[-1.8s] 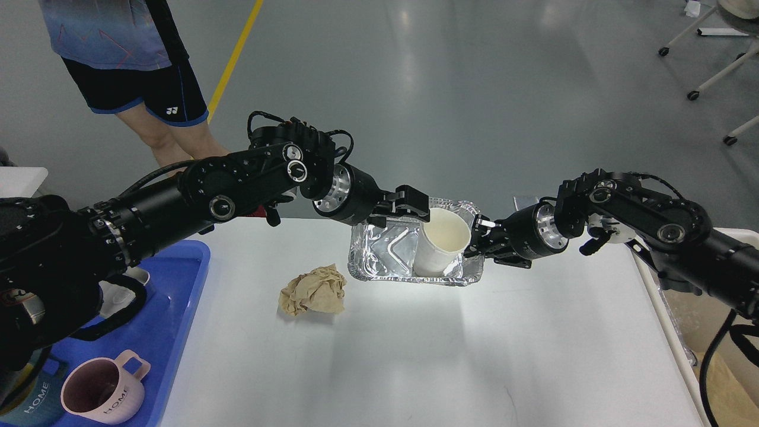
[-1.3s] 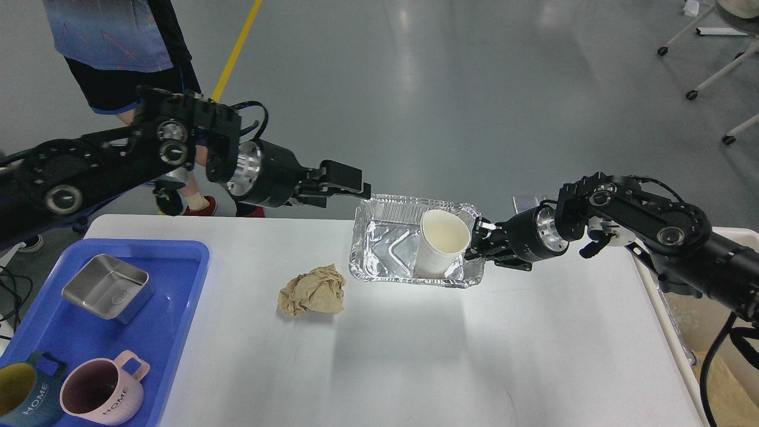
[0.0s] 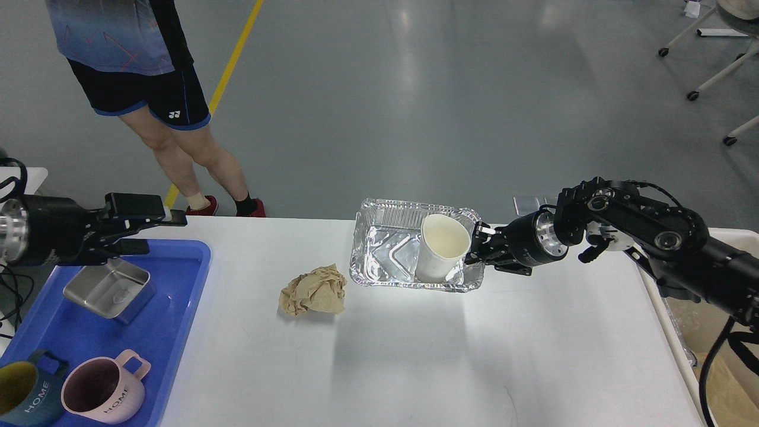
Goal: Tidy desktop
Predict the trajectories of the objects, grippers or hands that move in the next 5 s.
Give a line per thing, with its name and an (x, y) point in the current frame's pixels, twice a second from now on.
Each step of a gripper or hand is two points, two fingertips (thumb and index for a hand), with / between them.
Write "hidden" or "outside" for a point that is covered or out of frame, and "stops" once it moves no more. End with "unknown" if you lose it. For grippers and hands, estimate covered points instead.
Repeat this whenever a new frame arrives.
aluminium foil tray: (417, 246) (420, 245) (421, 249) (424, 250) (429, 249) (434, 249) (437, 250) (438, 245) stops
white paper cup: (442, 247) (444, 247) (446, 251) (450, 252) (454, 252) (459, 252) (462, 252) (463, 247) stops
crumpled brown paper: (313, 292) (313, 292) (313, 292) (313, 289) (312, 285) (312, 275) (285, 238) (195, 208) (174, 176) (257, 179) (364, 210)
human hand on the left: outside outside outside outside outside (105, 87)/(94, 93) (106, 82)/(95, 88) (77, 77)/(63, 89) (68, 78)/(55, 91) (70, 77)/(57, 86) (65, 72)/(48, 80)
human hand on the right: outside outside outside outside outside (121, 13)/(131, 33) (131, 19)/(132, 36) (128, 23)/(128, 37) stops
robot's left gripper: (197, 211)/(163, 239) (265, 234)/(236, 262) (305, 254)/(276, 282) (323, 264)/(294, 291) (326, 281)/(300, 307) (309, 285)/(309, 286) (284, 241)/(284, 241) (187, 223)/(185, 224) (93, 194)/(92, 195) (320, 181)/(318, 181) (384, 230)/(381, 231)
robot's right gripper: (464, 257)/(464, 257) (466, 260)/(466, 260) (467, 263)/(467, 263) (473, 262)/(473, 262) (475, 261)/(475, 261) (481, 264)/(481, 264) (483, 264)/(483, 264) (483, 258)/(483, 258) stops

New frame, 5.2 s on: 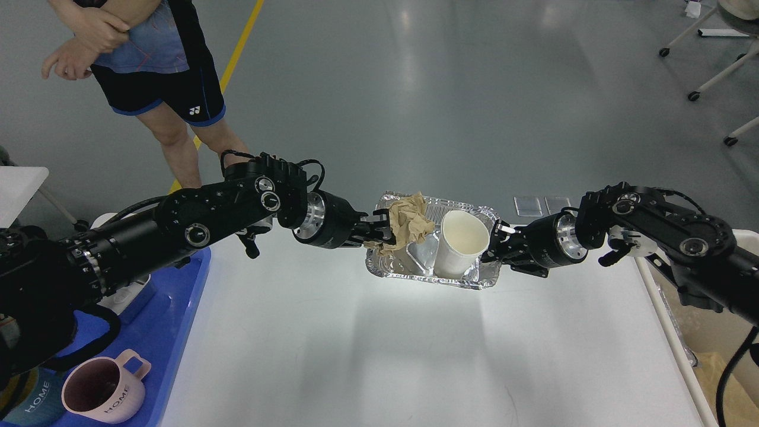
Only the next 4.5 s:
aluminium foil tray: (434, 241) (435, 242) (437, 244) (438, 244) (452, 238) (567, 203) (711, 231) (750, 263) (724, 311) (701, 353)
white paper cup: (461, 243) (464, 244) (468, 245) (468, 246) (483, 241) (599, 213) (741, 249) hidden hidden hidden
crumpled brown paper: (406, 222) (416, 226) (420, 238) (420, 241) (433, 235) (543, 202) (698, 229) (736, 267) hidden hidden
human hand on the left: (63, 70)/(45, 77) (103, 74)/(77, 79) (106, 74)/(92, 77) (107, 75)/(96, 80) (100, 72)/(89, 75) (115, 72)/(102, 71) (158, 71)/(148, 75) (198, 72)/(190, 78) (225, 81)/(217, 87) (247, 88)/(240, 95)
human hand on the right: (129, 27)/(128, 39) (132, 27)/(131, 39) (135, 26)/(132, 38) (137, 27)/(136, 38) (138, 31)/(137, 42) (155, 30)/(154, 42) (199, 8)/(199, 31) (236, 2)/(231, 22) (257, 10)/(254, 30) (275, 28)/(277, 45)
robot's left gripper: (405, 232)/(383, 238) (419, 213)/(380, 228) (391, 146)/(360, 176) (221, 104)/(236, 153) (175, 135)/(212, 173) (185, 152)/(220, 188) (197, 160)/(232, 195) (201, 168)/(235, 204) stops
robot's right gripper: (480, 255)/(480, 255) (480, 257)/(480, 257) (483, 260)/(483, 260) (483, 260)/(483, 260) (490, 257)/(490, 257) (609, 231)/(609, 231) outside outside outside (753, 227)/(740, 276)

